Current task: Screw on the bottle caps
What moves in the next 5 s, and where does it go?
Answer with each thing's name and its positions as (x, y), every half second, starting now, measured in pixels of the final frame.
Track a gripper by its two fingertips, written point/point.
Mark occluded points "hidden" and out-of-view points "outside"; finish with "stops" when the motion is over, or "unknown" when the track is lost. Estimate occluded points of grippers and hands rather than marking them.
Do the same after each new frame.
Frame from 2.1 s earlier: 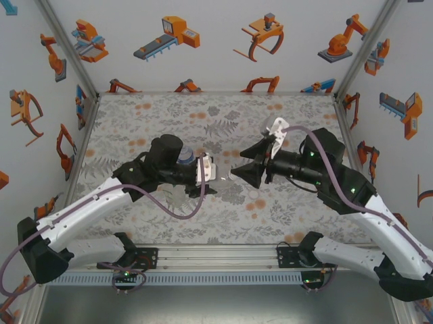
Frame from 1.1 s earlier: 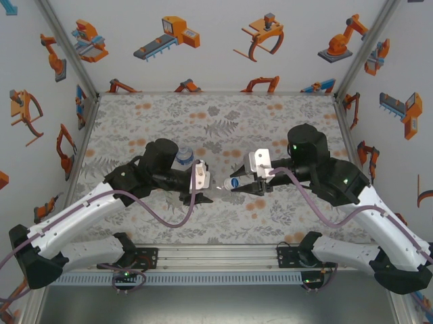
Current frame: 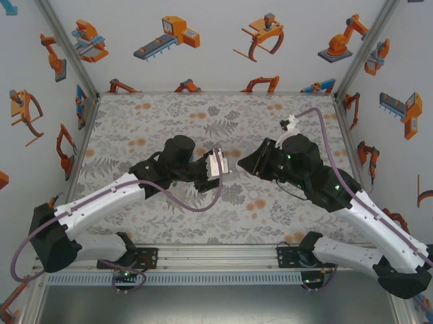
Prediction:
clear unlabeled bottle: (219, 175) (219, 180) (217, 185) (216, 183) (216, 179) (216, 175) (216, 178) (216, 183) (215, 188) (215, 190) (217, 180)
white and blue cap: (242, 167) (242, 174) (238, 181) (238, 178) (238, 172) (238, 166) (237, 170) (236, 177) (234, 183) (234, 185) (238, 173)
robot's left gripper: (229, 167)/(230, 182) (230, 173)/(229, 189) (225, 182)/(223, 198) (225, 183)/(222, 199) (224, 182)/(222, 198) (224, 167)/(226, 182) (229, 168)/(229, 184) (226, 182)/(224, 198) (225, 185)/(222, 201) (225, 185)/(222, 201) (226, 172)/(227, 187)
robot's right gripper: (247, 150)/(253, 152) (239, 150)/(250, 141) (235, 189)/(235, 166) (235, 192)/(234, 177) (232, 181)/(233, 171) (240, 152)/(246, 154) (236, 155)/(246, 149) (235, 188)/(234, 168) (233, 191)/(231, 175) (231, 189)/(230, 178) (237, 159)/(242, 154)

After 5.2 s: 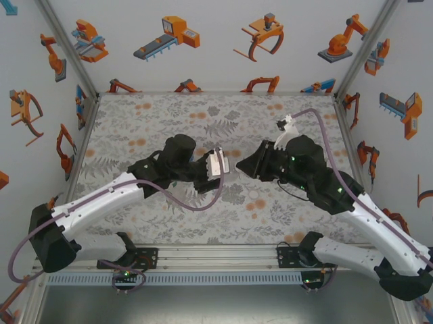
clear unlabeled bottle: (218, 176) (219, 173) (218, 180) (221, 186) (219, 187) (231, 173) (246, 154) (258, 138) (257, 128) stops
white and blue cap: (240, 167) (242, 163) (239, 173) (239, 180) (238, 182) hidden hidden hidden hidden hidden hidden
robot's left gripper: (228, 168)/(230, 183) (230, 164)/(232, 179) (232, 174)/(232, 190) (231, 182)/(228, 199) (230, 184)/(227, 200) (219, 165)/(220, 189) (181, 140)/(196, 157) (161, 138)/(179, 150) stops
robot's right gripper: (245, 151)/(251, 152) (246, 145)/(256, 147) (235, 163)/(244, 150) (232, 186)/(233, 168) (231, 185)/(231, 173) (229, 174)/(232, 164) (240, 135)/(247, 132) (255, 112)/(263, 111) (254, 105)/(261, 104) (252, 107)/(265, 105) (254, 101)/(268, 99)

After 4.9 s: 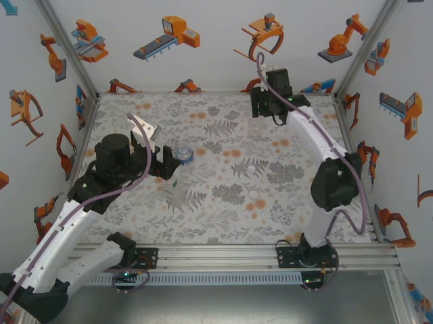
blue-labeled bottle: (184, 156) (184, 156) (184, 156) (184, 156) (184, 156) hidden hidden (233, 159) (232, 157) stops
robot's left gripper: (162, 140)/(179, 150) (162, 139)/(180, 147) (153, 138)/(171, 145) (150, 140)/(168, 147) (150, 141)/(168, 148) (156, 141)/(173, 149) (183, 138)/(194, 151) (216, 149)/(218, 171) (235, 157)/(233, 177) (237, 161)/(234, 178) (238, 159)/(234, 178)
robot's right gripper: (254, 101)/(268, 99) (227, 134)/(241, 128) (190, 150)/(203, 139) (176, 155)/(189, 144) (173, 152)/(184, 143) (181, 149)/(192, 140) (210, 139)/(223, 130) (225, 157)/(234, 143) (224, 157)/(232, 143) (225, 153)/(232, 138) (225, 153)/(232, 139)

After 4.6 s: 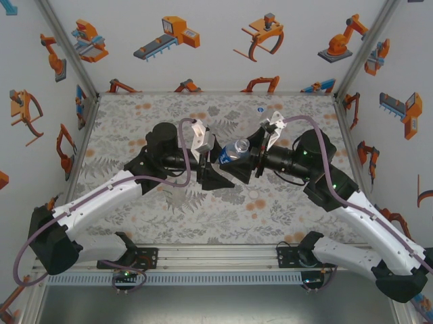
blue-labeled bottle: (232, 154) (232, 154) (232, 154) (221, 150) (205, 145) (197, 145) stops
robot's left gripper: (237, 161)/(234, 178) (237, 159)/(234, 178) (236, 159)/(234, 176) (222, 151)/(224, 167) (202, 144)/(208, 159) (196, 145)/(203, 160) stops
robot's right gripper: (225, 152)/(232, 138) (225, 153)/(232, 139) (225, 153)/(233, 139) (238, 145)/(249, 132) (240, 145)/(255, 140) (249, 163)/(260, 163) (251, 162)/(261, 163) (246, 157)/(256, 157) (246, 159)/(255, 159) (241, 161)/(249, 160) (219, 181)/(227, 179)

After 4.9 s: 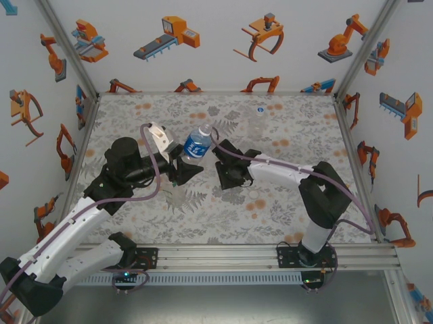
robot's right gripper: (221, 178)/(228, 176) (221, 185)/(229, 183) (220, 185)/(230, 183) (219, 184)/(228, 182) (218, 184)/(228, 182) (219, 186)/(228, 184) (218, 186)/(222, 185) (223, 180)/(230, 183) (233, 181)/(241, 182) (221, 181)/(231, 178) (221, 186)/(230, 183)

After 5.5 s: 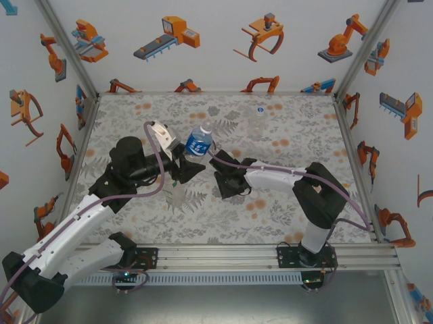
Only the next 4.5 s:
blue-labeled bottle: (198, 143) (199, 143) (200, 144) (202, 153) (203, 165) (204, 177) (205, 184) stops
robot's left gripper: (196, 144)/(204, 158) (197, 144)/(205, 157) (198, 146)/(205, 159) (199, 153)/(205, 168) (204, 172)/(205, 191) (204, 175)/(204, 194) stops
robot's right gripper: (221, 187)/(229, 184) (222, 188)/(230, 185) (222, 182)/(229, 180) (230, 162)/(236, 158) (234, 169)/(237, 159) (231, 186)/(231, 175) (228, 184)/(227, 173) (227, 186)/(226, 175) (226, 182)/(227, 172) (227, 170)/(231, 168)

